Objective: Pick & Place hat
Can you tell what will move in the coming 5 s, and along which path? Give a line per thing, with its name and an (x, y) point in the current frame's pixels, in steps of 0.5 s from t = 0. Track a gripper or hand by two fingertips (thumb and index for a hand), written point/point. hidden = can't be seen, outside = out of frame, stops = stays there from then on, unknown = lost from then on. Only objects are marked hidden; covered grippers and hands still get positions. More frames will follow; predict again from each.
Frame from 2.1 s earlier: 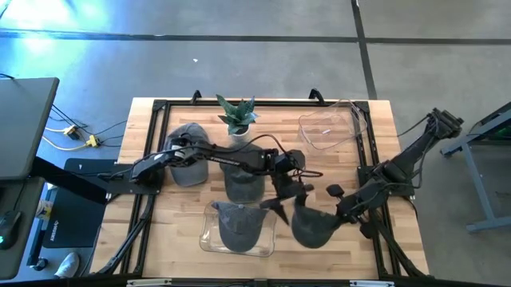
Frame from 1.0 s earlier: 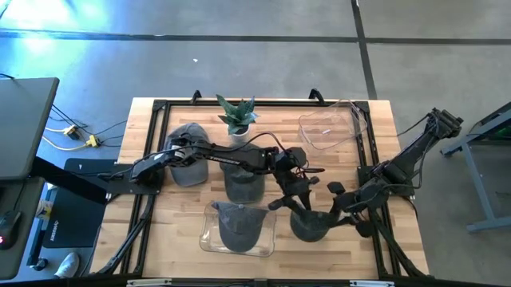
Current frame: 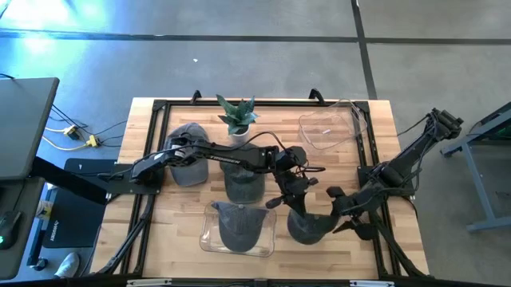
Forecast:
dark green baseball cap: (310, 226) (310, 226) (310, 225) (310, 224) (312, 225) (313, 226) (313, 226) (311, 226) (307, 226) (313, 201) (324, 159)
robot's left gripper: (305, 218)/(305, 218) (307, 217)/(307, 217) (312, 216)/(303, 223) (306, 222)/(293, 228) (297, 222)/(290, 226) (301, 221)/(300, 221) (301, 221)/(301, 221) (304, 220)/(304, 220) (306, 219)/(306, 219) (299, 197)/(295, 201) (270, 181)/(267, 185)
robot's right gripper: (334, 233)/(328, 225) (334, 234)/(330, 229) (329, 229)/(329, 228) (329, 228)/(329, 228) (339, 234)/(339, 234) (336, 234)/(331, 227) (340, 246)/(332, 236) (328, 235)/(321, 225) (320, 227)/(316, 220) (319, 221)/(319, 220) (328, 153)/(327, 152)

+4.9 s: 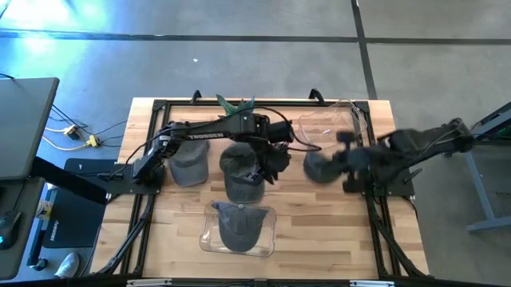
dark green baseball cap: (323, 167) (329, 124) (330, 128) (330, 132) (329, 133) (328, 133) (327, 134) (326, 134) (325, 132) (324, 130) (324, 128)
robot's left gripper: (274, 181)/(272, 185) (278, 161)/(276, 165) (284, 141)/(281, 145) (300, 143)/(298, 147) (292, 119)/(292, 124) (260, 127)/(261, 132) (257, 146)/(258, 151) (254, 147)/(255, 153) stops
robot's right gripper: (326, 166)/(326, 166) (332, 117)/(332, 116) (335, 120)/(335, 120) (336, 129)/(336, 129) (334, 133)/(334, 132) (330, 127)/(330, 125) (331, 123)/(329, 117) (326, 129)/(324, 119) (334, 125)/(331, 115) (330, 113)/(329, 108) (314, 118)/(315, 109)

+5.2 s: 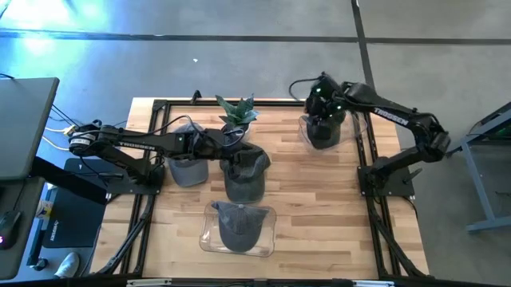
human hand: outside outside outside outside outside outside outside outside (383, 261)/(406, 273) (375, 262)/(397, 270) (393, 283)/(407, 281)
robot's left gripper: (253, 149)/(254, 154) (253, 149)/(254, 154) (251, 150)/(252, 155) (251, 153)/(252, 157) (251, 153)/(252, 157) (251, 153)/(252, 158) (251, 153)/(252, 158) (251, 153)/(252, 158) (252, 159)/(252, 164) (254, 166)/(254, 171) (254, 166)/(254, 171)
robot's right gripper: (309, 125)/(310, 116) (313, 96)/(317, 87) (323, 101)/(324, 100) (323, 112)/(323, 112) (317, 113)/(317, 113) (325, 110)/(325, 110) (319, 112)/(319, 112) (329, 102)/(331, 98) (337, 107)/(336, 97) (337, 111)/(335, 102) (336, 122)/(335, 118)

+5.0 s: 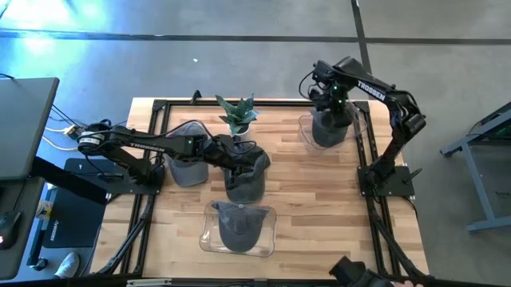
robot's right gripper: (336, 122)/(335, 118) (327, 128)/(327, 127) (321, 137)/(321, 136) (335, 122)/(334, 122) (335, 125)/(333, 121) (345, 134)/(342, 130) (342, 132)/(341, 128) (340, 138)/(337, 131) (345, 130)/(342, 122) (335, 114)/(333, 106) (311, 139)/(310, 131)

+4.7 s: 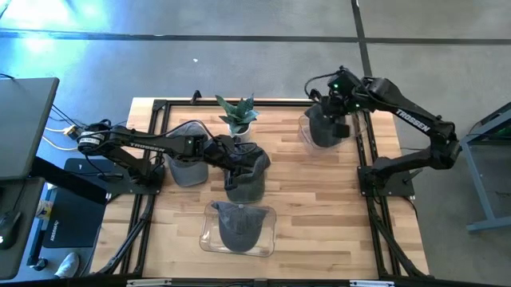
gray baseball cap: (188, 155) (188, 155) (188, 155) (188, 155) (188, 155) (189, 156) (194, 165) (206, 164) (230, 160) (260, 164) (279, 174)
robot's left gripper: (252, 167)/(252, 172) (257, 162)/(257, 167) (246, 167)/(247, 172) (202, 174)/(204, 179) (180, 145)/(186, 151) (171, 132)/(186, 139) (183, 147)/(189, 152) (194, 156)/(194, 156) (214, 153)/(214, 153) (259, 167)/(259, 167) (280, 176)/(280, 176)
robot's right gripper: (326, 119)/(325, 111) (311, 157)/(310, 151) (301, 187)/(300, 183) (303, 196)/(303, 195) (303, 196)/(303, 195) (303, 196)/(303, 195) (304, 196)/(303, 196) (304, 196)/(303, 196) (303, 198)/(303, 197) (297, 191)/(296, 179) (297, 181)/(296, 164)

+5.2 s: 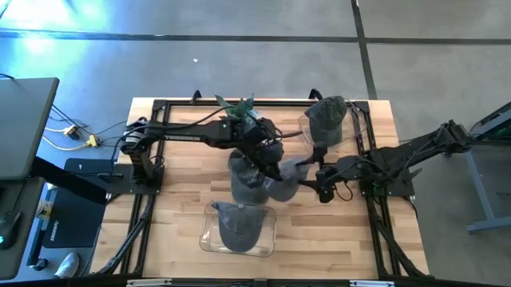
gray baseball cap: (286, 179) (287, 191) (296, 201) (295, 210) (305, 228) (301, 210) (298, 206) (298, 215) (298, 216) (298, 219) (298, 222)
robot's left gripper: (282, 180)/(282, 180) (289, 186)/(288, 189) (303, 188)/(294, 203) (296, 201)/(286, 216) (289, 209)/(281, 219) (309, 191)/(303, 205) (307, 182)/(302, 201) (295, 200)/(292, 206) (294, 203)/(294, 203) (297, 203)/(297, 203) (296, 207)/(296, 208)
robot's right gripper: (298, 182)/(296, 165) (303, 191)/(301, 186) (308, 199)/(308, 199) (313, 203)/(313, 203) (322, 216)/(322, 215) (312, 197)/(312, 197) (311, 196)/(311, 195) (315, 202)/(315, 202) (319, 213)/(317, 210) (314, 217)/(307, 201) (321, 229)/(314, 220)

